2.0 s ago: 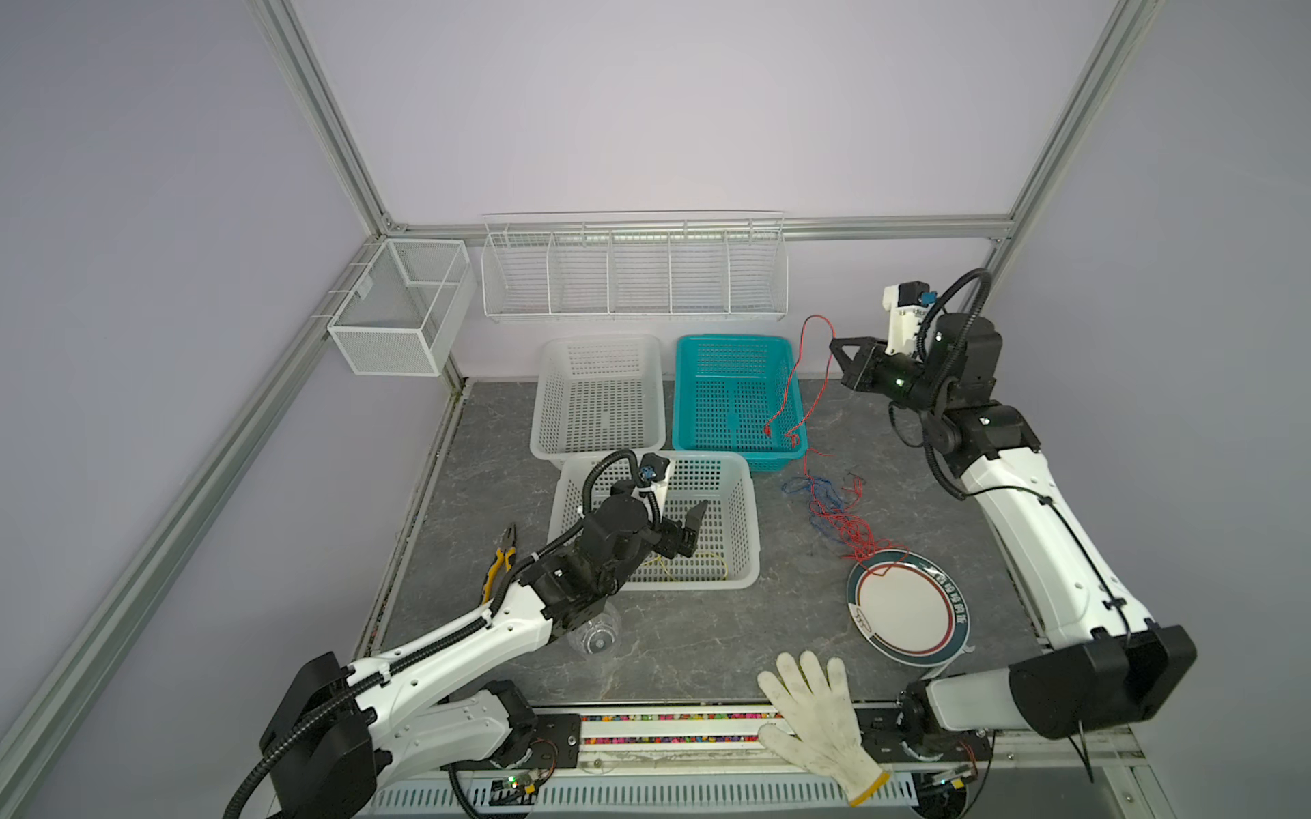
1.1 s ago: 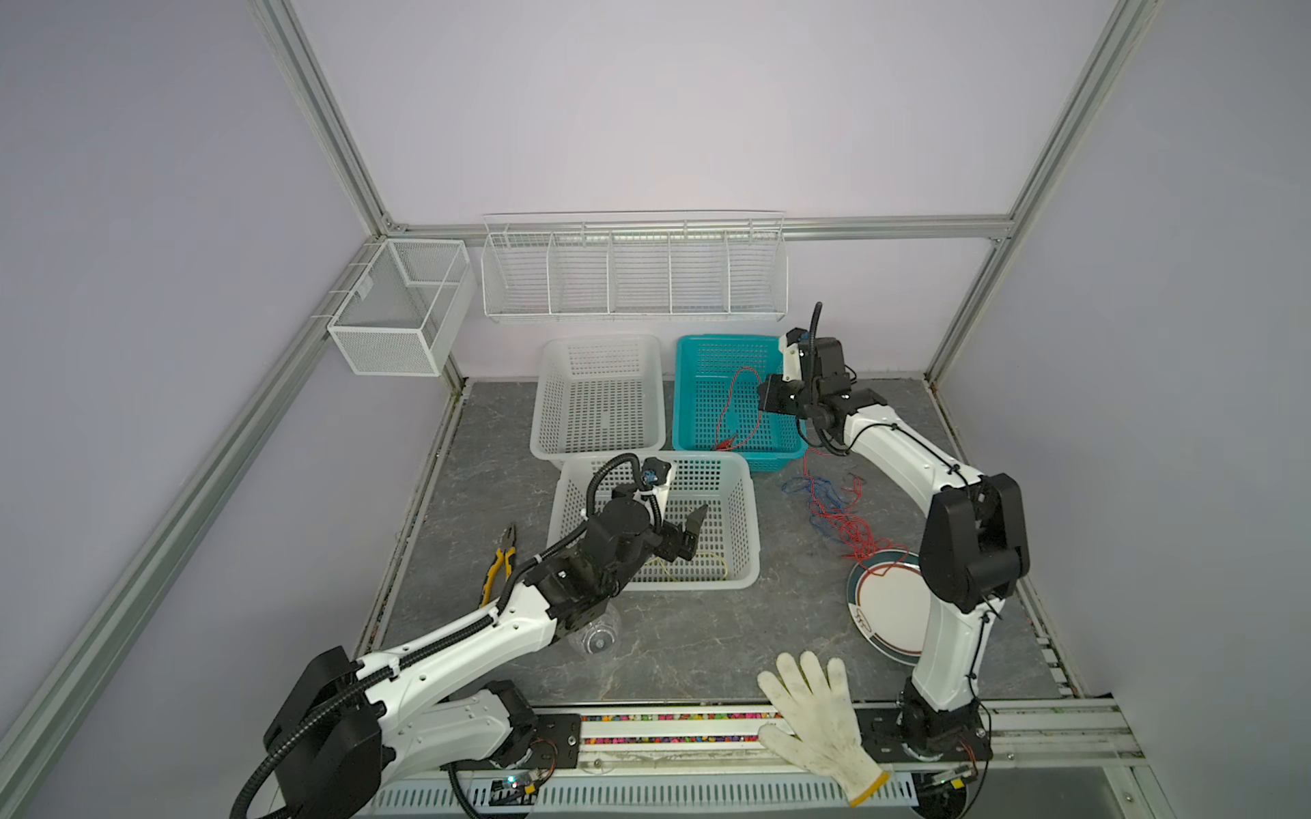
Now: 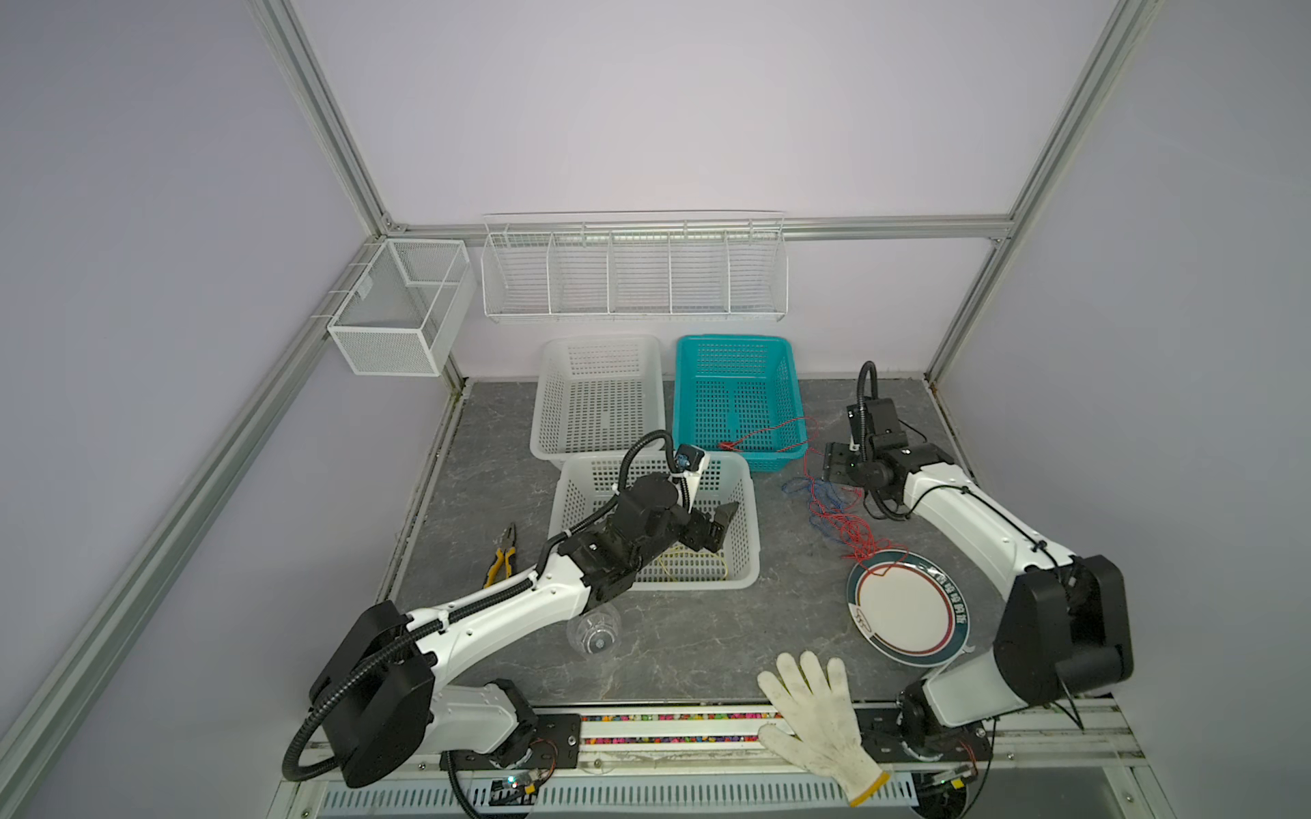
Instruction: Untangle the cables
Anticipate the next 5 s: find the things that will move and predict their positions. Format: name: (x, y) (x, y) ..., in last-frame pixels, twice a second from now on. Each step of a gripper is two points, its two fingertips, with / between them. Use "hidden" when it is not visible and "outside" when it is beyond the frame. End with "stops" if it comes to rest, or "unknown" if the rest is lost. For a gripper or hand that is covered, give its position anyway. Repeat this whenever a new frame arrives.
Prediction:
red cable: (852, 526) (852, 526) (855, 524) (861, 517) (843, 509) (840, 510) (831, 506) stops
blue cable: (819, 500) (819, 500) (825, 494) (840, 479) (835, 459) (828, 455) (822, 470) (815, 515) (812, 509) stops
blue cable: (823, 506) (823, 506) (829, 499) (844, 483) (839, 465) (833, 459) (825, 475) (815, 521) (812, 513) stops
robot's left gripper: (687, 480)/(735, 505) (688, 481)/(735, 506) (694, 479)/(742, 505) (724, 460)/(770, 489) (767, 469)/(807, 501) (782, 452)/(821, 482) (768, 452)/(804, 486) (735, 421)/(774, 454) (750, 444)/(785, 475) (777, 480)/(805, 507) (786, 480)/(808, 501)
robot's right gripper: (829, 462)/(867, 468) (853, 490)/(875, 495) (860, 489)/(863, 490) (883, 468)/(886, 468) (882, 459)/(884, 460) (874, 453)/(877, 453) stops

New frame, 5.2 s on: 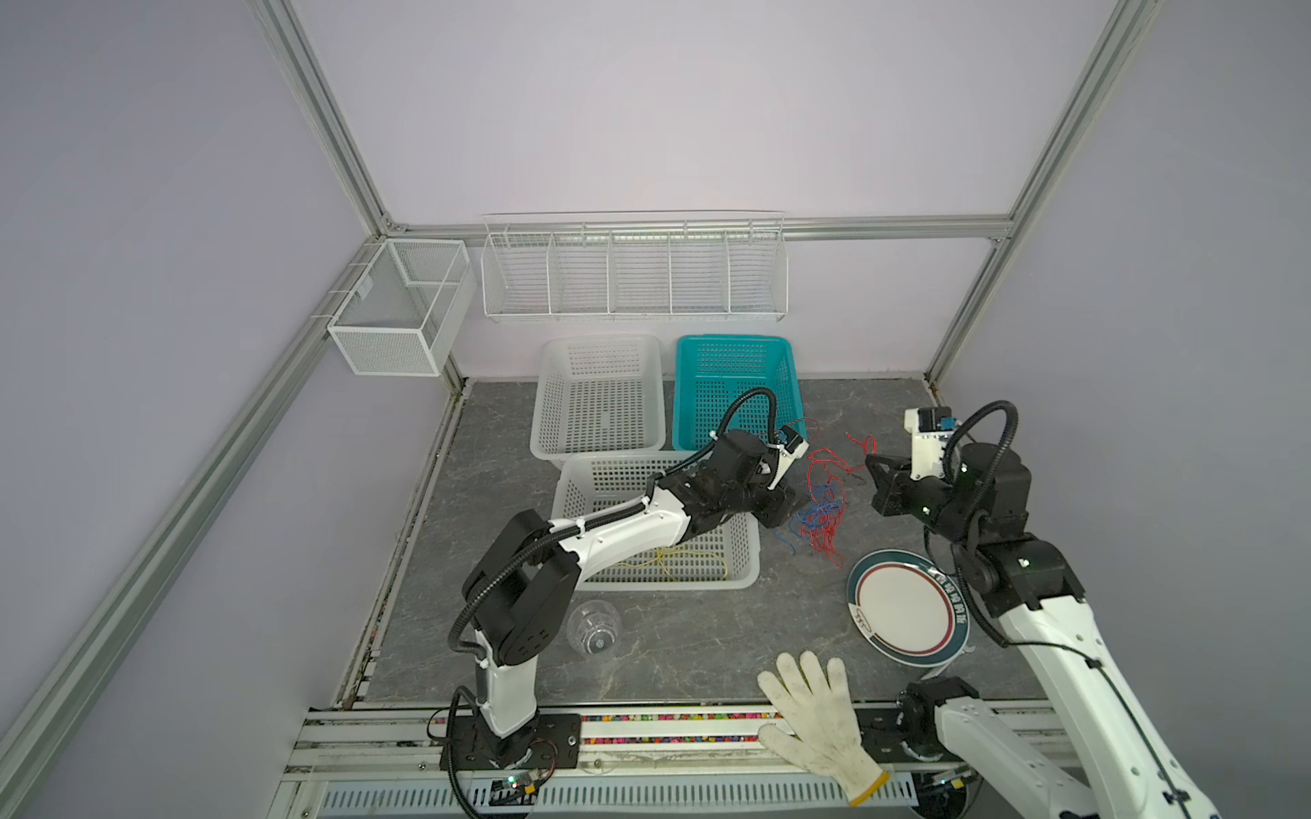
robot's right gripper: (867, 458)/(870, 458) (868, 456)/(871, 456) (876, 456)/(878, 456) (868, 487)/(871, 487) (874, 511)/(876, 511) (864, 495)/(877, 498) (847, 474)/(868, 478) (829, 473)/(846, 476) (825, 464)/(827, 465) (832, 469)/(834, 469) (836, 479)/(838, 479)

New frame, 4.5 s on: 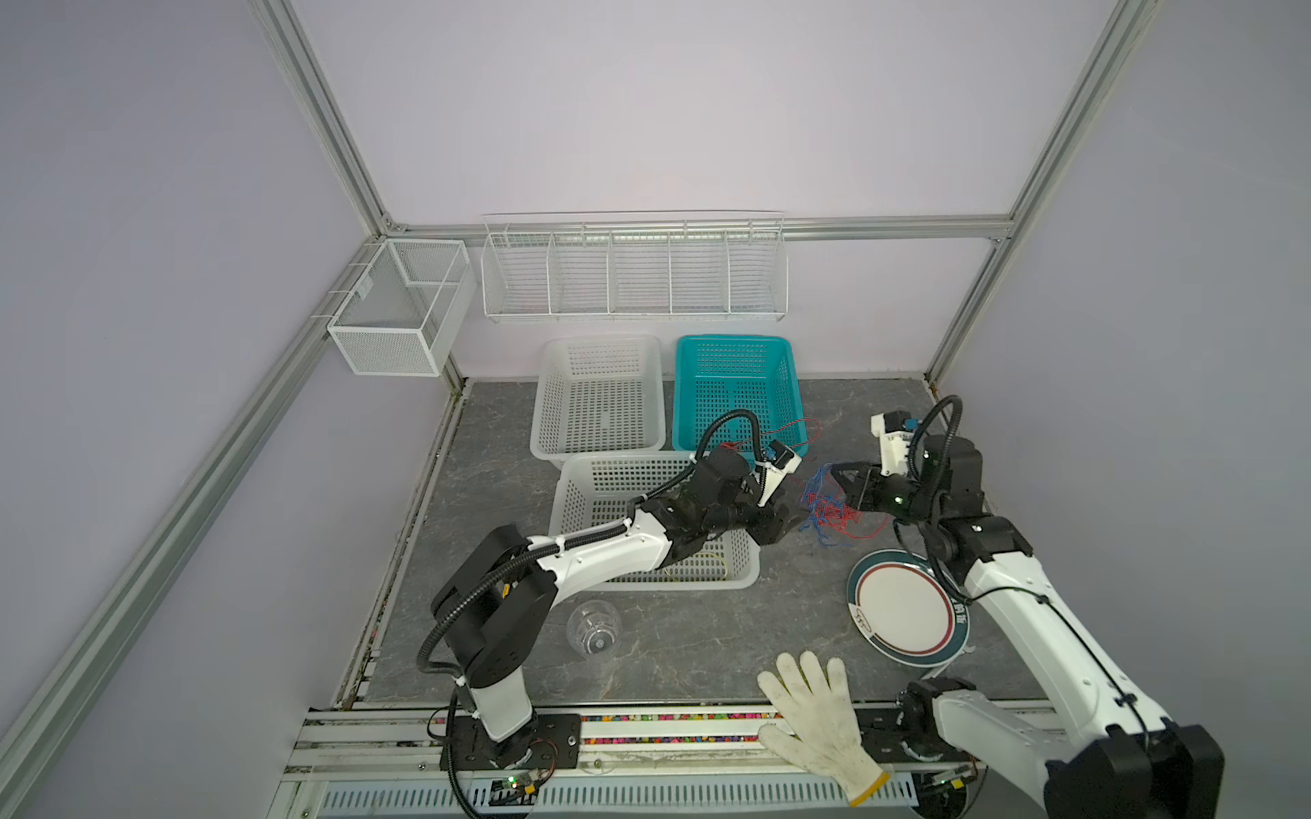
red cable: (836, 518) (836, 523) (836, 527) (834, 527) (817, 533) stops
robot's left gripper: (787, 493)/(808, 515) (774, 479)/(801, 504) (794, 480)/(818, 507) (805, 494)/(813, 503) (803, 490)/(805, 491) (777, 485)/(778, 487) (753, 445)/(763, 453) (751, 466)/(785, 492) (756, 465)/(796, 495) (776, 489)/(792, 499) (789, 495)/(800, 503)
robot's right gripper: (832, 469)/(834, 469) (836, 479)/(838, 479) (833, 483)/(835, 483) (830, 482)/(832, 482) (846, 486)/(848, 486) (858, 512)/(860, 513) (856, 510)/(858, 511) (860, 483)/(862, 484) (875, 481)/(876, 481) stops

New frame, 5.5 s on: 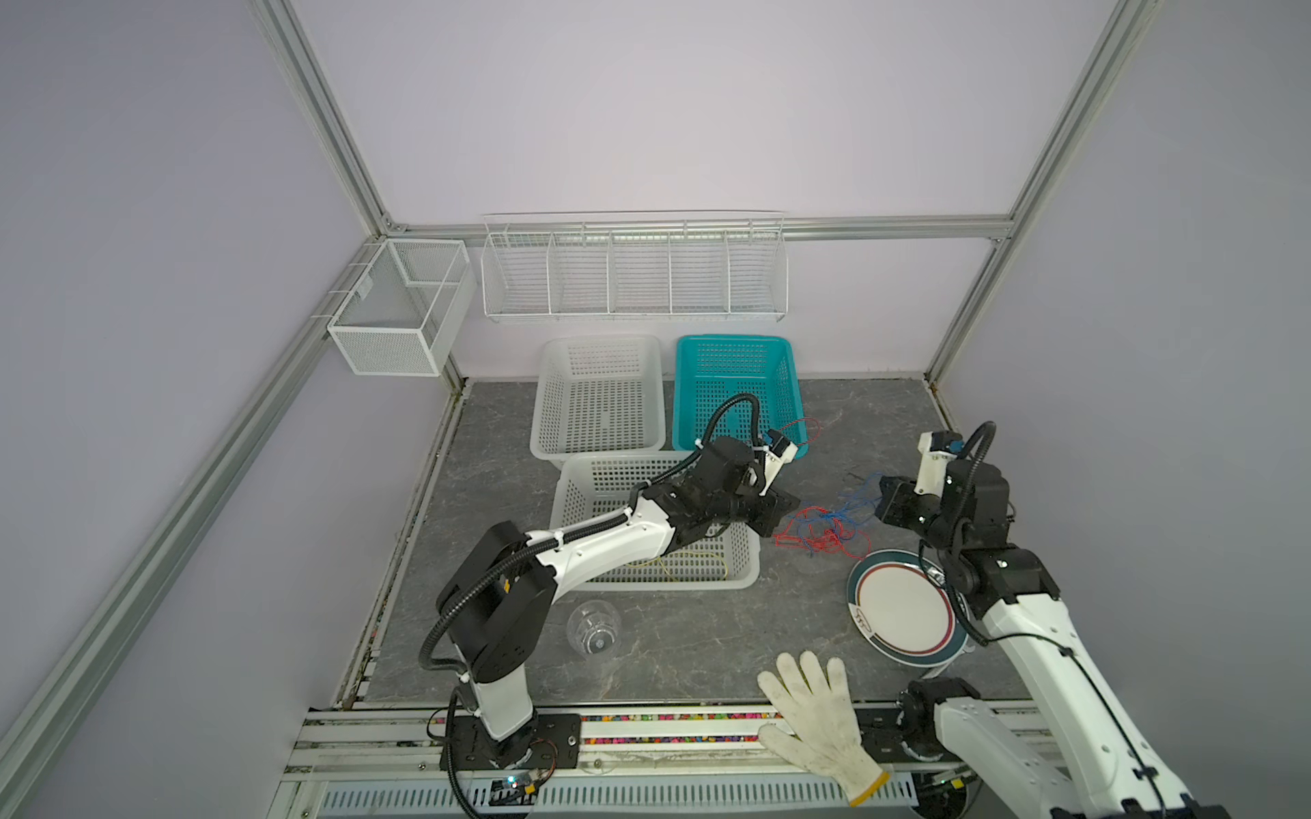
red cable: (815, 532) (813, 528) (798, 512) (795, 518) (799, 532) (802, 544) (798, 553) stops
blue cable: (836, 512) (834, 512) (823, 503) (814, 505) (813, 513) (814, 521) (802, 509) (770, 473) (662, 435) (600, 428) (600, 431)
blue cable: (842, 510) (840, 512) (834, 503) (826, 508) (826, 522) (833, 538) (826, 550) stops
robot's left gripper: (796, 503)/(798, 505) (792, 495)/(793, 496) (774, 485)/(776, 486) (769, 481)/(771, 482) (787, 493)/(789, 495) (789, 490)/(791, 491) (792, 471)/(793, 473) (759, 437)/(761, 439) (632, 392)/(634, 392) (584, 405)/(586, 404) (578, 402)/(606, 400)
robot's right gripper: (882, 480)/(885, 481) (889, 500)/(891, 500) (876, 497)/(883, 500) (857, 489)/(883, 495) (815, 491)/(849, 492) (798, 504)/(834, 502) (804, 512)/(843, 511) (819, 509)/(861, 511) (834, 486)/(879, 491) (834, 494)/(880, 499) (835, 511)/(882, 515)

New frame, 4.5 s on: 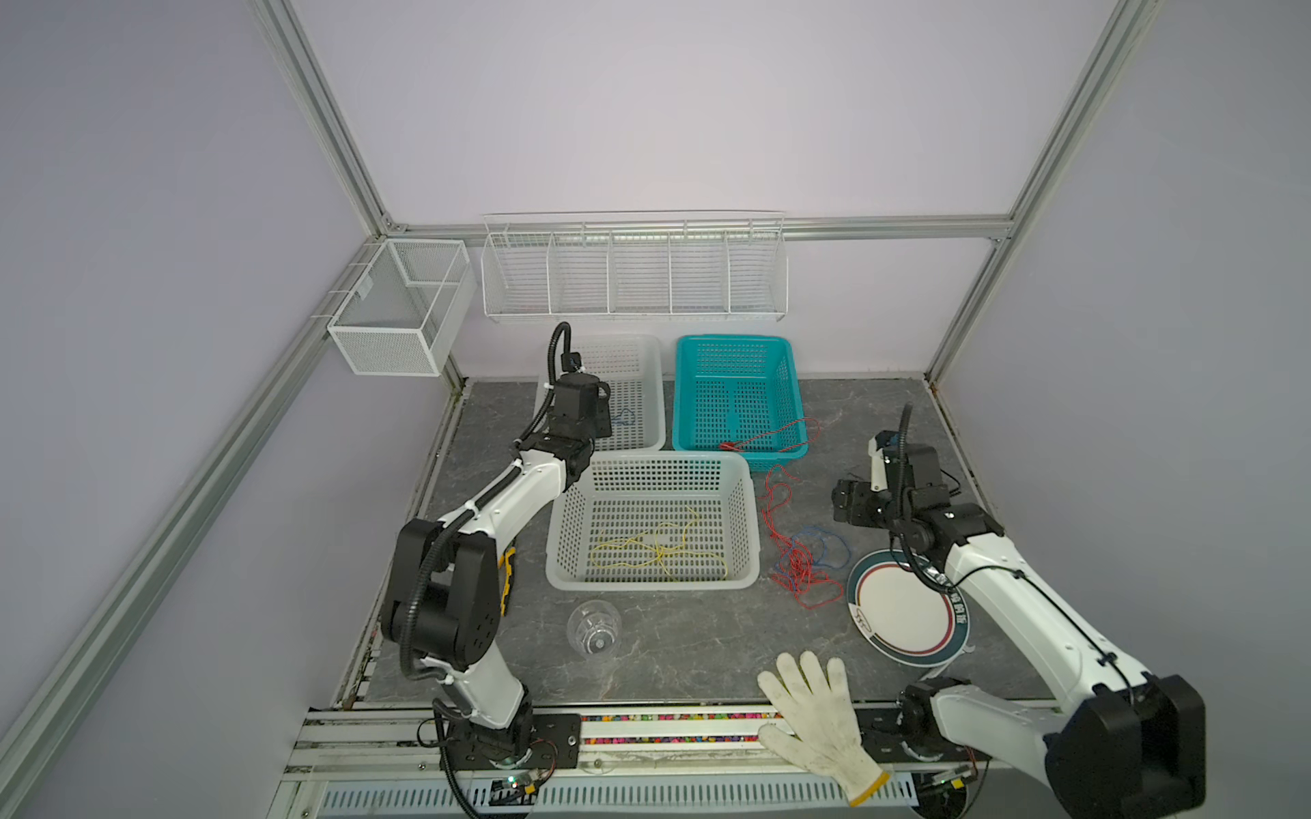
red cable: (795, 555) (795, 555) (795, 555) (795, 555) (805, 544) (820, 527) (811, 543) (805, 541) (803, 537) (808, 527) (810, 528)
blue cable: (819, 551) (819, 551) (819, 551) (819, 551) (817, 533) (812, 504) (805, 506) (801, 502) (802, 496) (810, 487) (811, 485)
robot's left gripper: (584, 405)/(586, 404) (578, 402)/(606, 400) (612, 406)/(650, 409) (649, 433)/(686, 440) (670, 436)/(706, 445) (729, 459)/(761, 484) (760, 468)/(787, 499) (788, 485)/(802, 503) (797, 491)/(798, 493) stops
robot's right gripper: (834, 494)/(880, 499) (835, 511)/(882, 515) (826, 524)/(864, 527) (803, 545)/(828, 548) (818, 530)/(820, 530) (824, 497)/(826, 497) (814, 502)/(816, 502) (807, 497)/(808, 496) (803, 493)/(820, 491) (816, 521)/(841, 522) (808, 513)/(830, 514)

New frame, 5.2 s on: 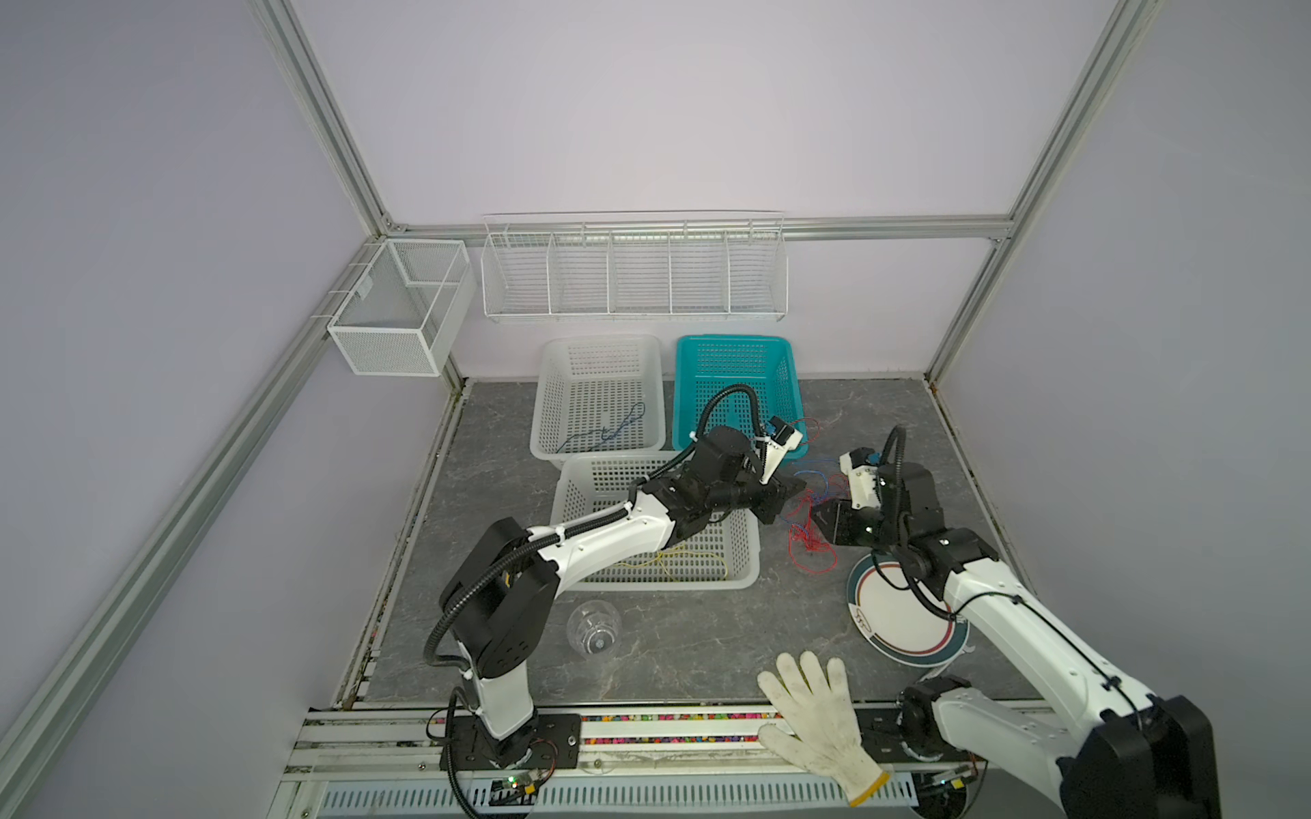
red cable: (813, 526) (823, 510) (832, 516) (847, 498) (869, 490) (882, 493) (856, 490) (839, 489) (828, 498) (816, 501) (808, 505)
blue cable: (811, 485) (799, 493) (766, 522) (760, 529) (725, 505) (647, 433) (618, 424) (610, 429) stops
robot's left gripper: (803, 485)/(804, 486) (789, 497)/(790, 498) (756, 519)/(757, 520) (757, 528)/(758, 530) (713, 487)/(714, 488) (637, 439)/(639, 439) (609, 408)/(610, 408) (601, 409)/(633, 409) (675, 425)/(708, 444) (737, 448)/(765, 486) (766, 452)/(788, 489)
robot's right gripper: (811, 511)/(821, 512) (849, 507)/(851, 508) (878, 512)/(880, 513) (863, 484)/(865, 485) (914, 488)/(916, 489) (904, 494)/(906, 495) (876, 485)/(878, 485) (863, 485)/(865, 485) (851, 490)/(853, 490) (833, 494)/(836, 494) (826, 493)/(828, 493)

